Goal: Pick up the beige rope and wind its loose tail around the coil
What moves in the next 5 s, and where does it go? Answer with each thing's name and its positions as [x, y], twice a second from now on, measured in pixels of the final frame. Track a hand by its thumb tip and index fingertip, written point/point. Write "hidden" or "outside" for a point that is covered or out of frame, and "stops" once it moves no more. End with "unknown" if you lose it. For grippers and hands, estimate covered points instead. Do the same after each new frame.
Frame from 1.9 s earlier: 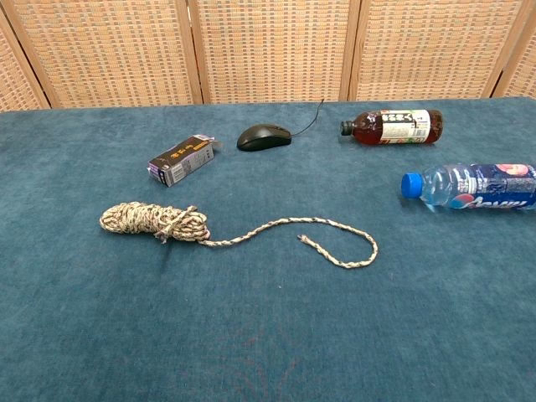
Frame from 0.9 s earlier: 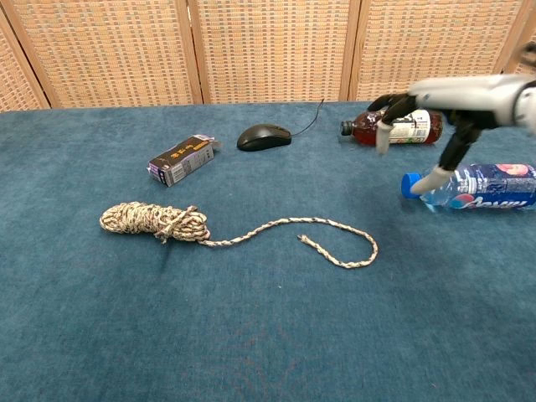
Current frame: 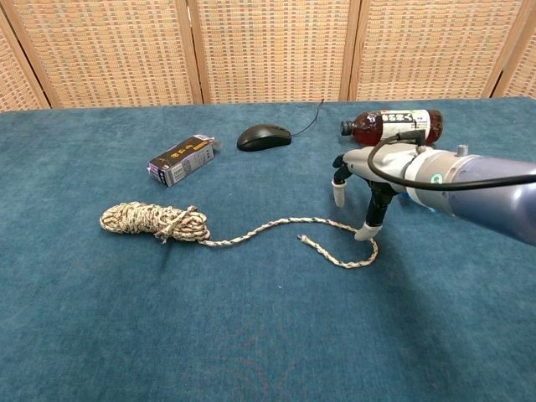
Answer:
beige coiled rope: [186, 226] [186, 226] [187, 226] [187, 226] [187, 225] [188, 223] [188, 223] [192, 224] [213, 185] [255, 163] [273, 162]
left robot hand: outside outside outside outside outside [65, 210]/[127, 127] [106, 237]/[165, 175] [139, 237]/[167, 209] [167, 190]/[184, 165] [213, 165]/[227, 143] [240, 170]/[254, 150]
right robot hand: [357, 238]/[340, 205] [364, 241]/[356, 218] [372, 243]/[367, 226] [370, 238]/[370, 230] [365, 224]/[366, 219] [374, 201]/[374, 195] [383, 198]/[383, 191] [399, 196]/[399, 189] [402, 190]/[400, 182] [375, 146]/[374, 136] [336, 91]/[333, 81]

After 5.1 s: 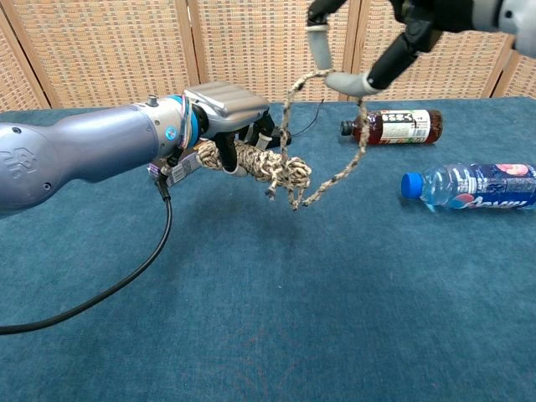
beige coiled rope: [275, 162] [275, 168] [276, 171] [274, 171] [268, 168] [268, 153] [268, 115] [279, 94] [287, 82] [290, 83] [294, 90]
left robot hand: [245, 173]/[258, 152] [254, 183]/[269, 163] [259, 191]/[274, 170] [254, 193]/[270, 171] [241, 187]/[259, 162] [239, 171]/[256, 142] [239, 135]/[252, 104] [252, 111]/[260, 80] [262, 95]/[268, 65] [267, 94]/[270, 66] [272, 101]/[273, 74]
right robot hand: [327, 80]/[325, 70] [280, 56]/[278, 46] [267, 34]/[267, 24] [283, 14]/[284, 6] [316, 23]/[318, 16] [342, 62]/[342, 55] [360, 91]/[359, 85] [368, 104]/[368, 97] [376, 111]/[376, 104] [374, 129]/[374, 122] [372, 152]/[371, 144]

